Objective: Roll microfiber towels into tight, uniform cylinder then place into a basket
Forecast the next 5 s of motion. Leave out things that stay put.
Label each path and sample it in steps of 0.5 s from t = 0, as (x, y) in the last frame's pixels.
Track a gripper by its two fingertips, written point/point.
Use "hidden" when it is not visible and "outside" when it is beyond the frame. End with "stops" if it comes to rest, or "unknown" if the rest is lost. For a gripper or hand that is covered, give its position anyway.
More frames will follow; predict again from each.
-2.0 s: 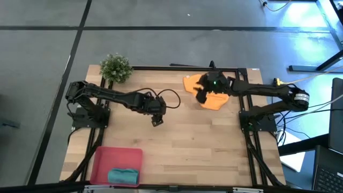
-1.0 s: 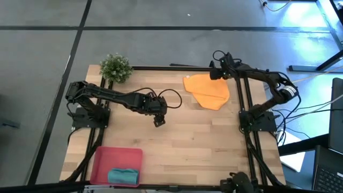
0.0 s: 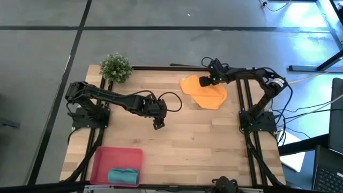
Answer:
orange microfiber towel: (205, 91) (201, 97) (197, 102) (192, 108) (192, 108) (192, 108) (192, 108) (192, 108) (190, 108) (186, 109) (185, 109)
robot's left gripper: (160, 108)/(163, 117) (159, 108)/(164, 116) (161, 105)/(167, 111) (163, 104)/(169, 109) (160, 105)/(166, 109) (163, 106)/(169, 110) (163, 108)/(167, 110) (164, 109)/(164, 109) (164, 112)/(164, 112) (160, 117)/(160, 117) (160, 115)/(160, 115)
robot's right gripper: (204, 84)/(208, 83) (194, 94)/(197, 92) (187, 95)/(190, 93) (189, 89)/(191, 86) (188, 91)/(190, 88) (188, 92)/(190, 88) (188, 91)/(190, 88) (188, 91)/(190, 88) (185, 88)/(187, 83) (186, 95)/(185, 90) (187, 94)/(188, 89)

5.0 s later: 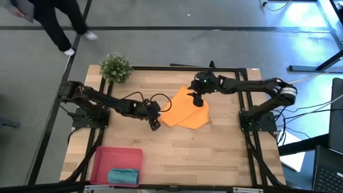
orange microfiber towel: (185, 109) (185, 110) (184, 110) (184, 110) (184, 110) (181, 106) (178, 99) (179, 87) (179, 72) (179, 69) (179, 75)
robot's left gripper: (160, 115)/(160, 115) (159, 116)/(159, 116) (159, 116)/(159, 116) (159, 116)/(159, 116) (159, 117)/(159, 117) (157, 111)/(157, 111) (154, 94)/(154, 94) (154, 72)/(154, 72) (155, 55)/(155, 55) (156, 60)/(156, 60) (154, 58)/(154, 58)
robot's right gripper: (187, 94)/(188, 89) (181, 88)/(183, 84) (181, 87)/(182, 83) (181, 89)/(182, 85) (181, 88)/(181, 88) (182, 80)/(182, 80) (192, 72)/(192, 72) (200, 64)/(200, 64) (205, 50)/(205, 50) (205, 57)/(205, 57) (204, 57)/(204, 56)

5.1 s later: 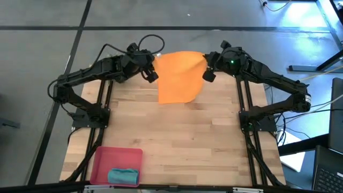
orange microfiber towel: (179, 76) (180, 64) (178, 86) (173, 100) (174, 107) (173, 107) (172, 106) (172, 104) (172, 102) stops
robot's left gripper: (153, 57)/(153, 57) (153, 53)/(153, 53) (154, 85)/(154, 85) (154, 113)/(154, 113) (155, 131)/(155, 131) (154, 126)/(154, 126) (153, 117)/(153, 117) (153, 110)/(153, 110) (152, 101)/(152, 101) (150, 97)/(150, 97) (148, 94)/(148, 94)
robot's right gripper: (204, 55)/(204, 55) (206, 52)/(207, 52) (204, 79)/(204, 79) (202, 97)/(202, 97) (202, 117)/(202, 117) (198, 114)/(198, 114) (196, 104)/(196, 104) (191, 96)/(191, 96) (191, 86)/(191, 86) (189, 84)/(189, 84) (189, 84)/(189, 83)

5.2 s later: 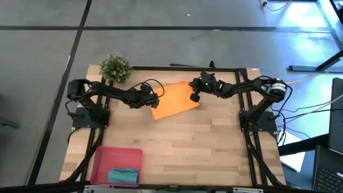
orange microfiber towel: (173, 100) (173, 100) (172, 100) (172, 100) (174, 102) (175, 103) (175, 104) (175, 105) (175, 106) stops
robot's left gripper: (148, 95)/(148, 95) (147, 93)/(148, 94) (149, 91)/(151, 93) (156, 101)/(158, 102) (158, 111)/(160, 113) (163, 115)/(165, 117) (156, 109)/(158, 111) (156, 115)/(158, 117) (163, 123)/(165, 125) (164, 118)/(165, 120) (163, 116)/(165, 119)
robot's right gripper: (189, 84)/(189, 83) (188, 86)/(190, 81) (186, 96)/(187, 90) (188, 108)/(189, 102) (188, 102)/(190, 96) (188, 94)/(191, 88) (184, 110)/(184, 105) (182, 113)/(183, 106) (184, 106)/(185, 100) (185, 109)/(184, 103) (191, 133)/(188, 127)

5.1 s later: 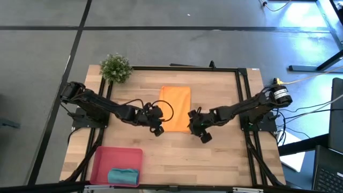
orange microfiber towel: (175, 108) (175, 108) (175, 108) (174, 106) (173, 101) (173, 98) (172, 96) (172, 94) (172, 91) stops
robot's left gripper: (163, 117)/(165, 120) (163, 119)/(165, 122) (163, 119)/(165, 122) (163, 119)/(165, 122) (163, 119)/(165, 122) (163, 119)/(165, 122) (162, 115)/(164, 117) (160, 111)/(162, 113) stops
robot's right gripper: (191, 134)/(188, 127) (189, 130)/(187, 124) (187, 128)/(187, 125) (184, 122)/(184, 121) (183, 105)/(183, 105) (186, 95)/(186, 95) (186, 91)/(186, 91) (185, 89)/(185, 89) (186, 82)/(186, 82) (183, 77)/(183, 77) (183, 80)/(183, 80)

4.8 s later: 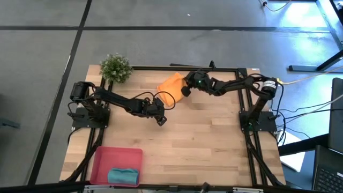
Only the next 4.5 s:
orange microfiber towel: (172, 89) (172, 89) (170, 92) (169, 93) (169, 93) (169, 93) (170, 93) (170, 93) (170, 93) (171, 100)
robot's right gripper: (183, 78)/(183, 78) (177, 85)/(177, 85) (173, 89)/(173, 89) (177, 88)/(177, 87) (179, 83)/(179, 83) (182, 89)/(182, 89) (182, 88)/(186, 85) (181, 100)/(183, 95) (182, 104)/(184, 98) (185, 116)/(185, 111)

